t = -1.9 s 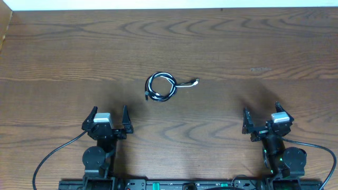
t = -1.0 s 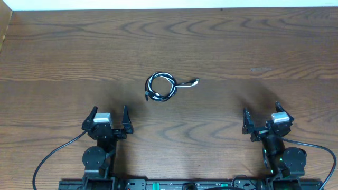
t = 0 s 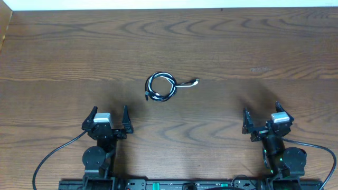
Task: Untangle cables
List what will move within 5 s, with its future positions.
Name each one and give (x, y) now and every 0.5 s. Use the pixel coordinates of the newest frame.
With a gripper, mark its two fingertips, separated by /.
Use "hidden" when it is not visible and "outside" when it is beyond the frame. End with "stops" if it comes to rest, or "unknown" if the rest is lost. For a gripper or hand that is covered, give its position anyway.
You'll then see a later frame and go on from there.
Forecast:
black cable: (163, 87) (163, 87) (163, 87) (163, 87) (163, 87) (163, 87) (163, 87) (163, 87) (164, 88) (167, 88) (180, 71)
white cable: (165, 85) (165, 85) (165, 85) (165, 85) (165, 85) (165, 85) (165, 85) (165, 85) (167, 86) (170, 87) (182, 69)
robot's left gripper: (96, 108)/(125, 108) (96, 108)/(125, 108) (96, 108)/(125, 108) (97, 108)/(125, 108) (105, 105)/(133, 108) (116, 80)/(143, 85) (140, 63)/(162, 73) (148, 66)/(162, 74) (152, 78)/(160, 83) (158, 79)/(159, 80) (169, 62)/(170, 62)
robot's right gripper: (245, 109)/(274, 104) (245, 109)/(274, 104) (245, 109)/(274, 104) (245, 109)/(274, 104) (241, 111)/(269, 103) (244, 98)/(274, 88) (239, 90)/(267, 80) (230, 80)/(250, 73) (229, 79)/(249, 72) (229, 78)/(249, 72) (230, 69)/(249, 66)

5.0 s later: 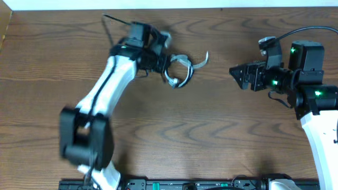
black cable: (180, 71) (190, 64) (192, 63) (193, 68) (203, 75) (201, 77) (196, 79) (196, 78) (196, 78) (197, 77) (201, 79)
white cable: (182, 69) (190, 61) (193, 61) (195, 66) (203, 73) (201, 76) (195, 78) (196, 78) (197, 77) (198, 76) (201, 78)
robot's left gripper: (169, 62)/(170, 62) (177, 56)/(177, 56) (177, 57)/(178, 56) (182, 61)/(183, 61) (169, 66)/(170, 66) (180, 77)/(191, 77) (181, 83)/(192, 84) (189, 79)/(190, 79) (193, 82)/(194, 82) (194, 79)/(195, 79) (198, 79)/(199, 78)
robot's right gripper: (230, 69)/(249, 66) (226, 60)/(238, 62) (201, 62)/(211, 65) (202, 74)/(204, 75) (221, 81)/(221, 81) (213, 84)/(213, 84) (206, 83)/(206, 83) (219, 80)/(228, 83) (207, 75)/(216, 77) (211, 72)/(215, 72) (216, 73)/(216, 73)

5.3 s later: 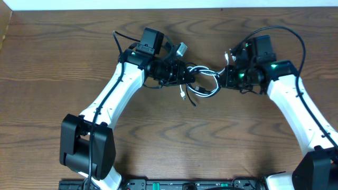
black cable: (203, 82) (200, 85) (198, 86) (197, 89) (194, 88) (190, 88) (193, 94) (193, 94) (193, 95) (194, 96) (196, 89)
white cable: (203, 80) (199, 83) (195, 82) (198, 87) (196, 87) (192, 86) (194, 92) (194, 92) (194, 93) (195, 94) (198, 88)
robot's left gripper: (193, 80)/(194, 80) (190, 84)/(191, 84) (191, 90)/(192, 90) (192, 91)/(193, 91) (190, 88)/(191, 88) (188, 85)/(189, 85) (168, 92)/(179, 91) (198, 98)/(206, 103) (205, 101)/(210, 106) (203, 103)/(205, 104) (206, 88)/(207, 88)
robot's right gripper: (221, 81)/(221, 81) (215, 85)/(215, 85) (202, 70)/(202, 70) (207, 71)/(208, 72) (216, 80)/(223, 81) (219, 80)/(227, 82) (223, 79)/(232, 81) (227, 78)/(237, 81) (252, 77)/(261, 81) (253, 78)/(262, 82) (239, 74)/(246, 76)

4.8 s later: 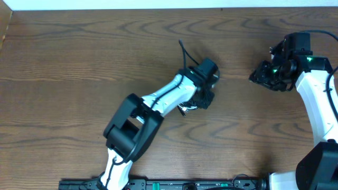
black cable: (194, 96) (199, 78) (202, 79) (200, 80) (199, 79) (208, 81) (222, 85) (234, 94) (237, 91) (229, 96) (222, 101)
white cable: (195, 94) (201, 79) (204, 79) (202, 80) (200, 78) (209, 79) (222, 85) (236, 93) (236, 90) (228, 95) (220, 99)
robot's left gripper: (205, 103)/(205, 103) (206, 77)/(206, 77) (208, 77)/(209, 77) (208, 77)/(208, 77) (210, 73)/(210, 73) (211, 66)/(212, 66) (181, 65)/(182, 65) (177, 81)/(177, 81) (172, 79)/(173, 79) (170, 78)/(171, 78) (183, 76)/(188, 77)
robot's right gripper: (249, 77)/(257, 80) (227, 66)/(231, 67) (206, 67)/(211, 69) (209, 70)/(212, 72) (211, 75)/(214, 77) (209, 75)/(211, 76) (235, 85)/(235, 85) (242, 92)/(242, 92) (238, 86)/(242, 86) (203, 83)/(216, 83) (236, 67)/(248, 71)

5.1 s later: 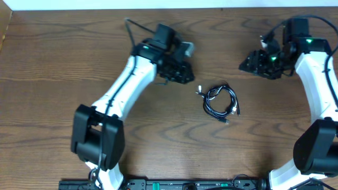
black cable: (220, 102) (220, 102) (220, 102) (220, 103) (218, 97) (213, 81) (212, 82) (204, 84) (196, 85) (193, 83) (195, 82)
white cable: (219, 100) (219, 100) (219, 100) (219, 101) (217, 94) (212, 79) (210, 80) (203, 82) (195, 84) (192, 83) (196, 82)
robot's left gripper: (192, 78)/(197, 80) (209, 91)/(215, 94) (208, 87)/(215, 91) (209, 93)/(215, 97) (209, 93)/(210, 93) (200, 76)/(201, 76) (200, 76)/(201, 76) (200, 76)/(201, 76) (199, 75)/(200, 75) (191, 70)/(192, 70) (191, 71)/(192, 71)
robot's right gripper: (241, 67)/(253, 72) (243, 69)/(255, 74) (243, 69)/(255, 74) (243, 70)/(255, 75) (239, 71)/(251, 75) (216, 68)/(226, 71) (202, 67)/(209, 70) (201, 70)/(206, 72) (200, 74)/(203, 76) (199, 77)/(202, 78) (210, 84)/(210, 84)

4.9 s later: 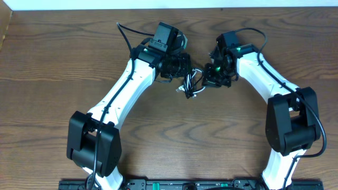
black cable: (191, 83) (211, 79) (201, 84) (201, 81) (199, 81) (200, 80) (207, 77) (207, 80) (203, 84) (195, 77) (194, 77)
white cable: (191, 83) (213, 81) (203, 85) (200, 81) (198, 80) (199, 79) (206, 78) (207, 82) (204, 83) (198, 76) (195, 75)
robot's left gripper: (191, 70)/(192, 70) (191, 73)/(191, 74) (196, 74)/(197, 74) (193, 69)/(194, 69) (189, 69)/(190, 69) (179, 71)/(180, 71) (197, 75)/(197, 76) (204, 73)/(205, 74) (205, 68)/(206, 69) (193, 58)/(194, 59) (191, 55)/(192, 55)
robot's right gripper: (204, 84)/(204, 84) (249, 87)/(250, 87) (226, 69)/(232, 72) (194, 75)/(200, 77) (198, 81)/(198, 81) (233, 73)/(233, 73) (241, 74)/(242, 74) (231, 72)/(243, 73) (228, 60)/(242, 54) (217, 66)/(226, 61) (194, 73)/(200, 63)

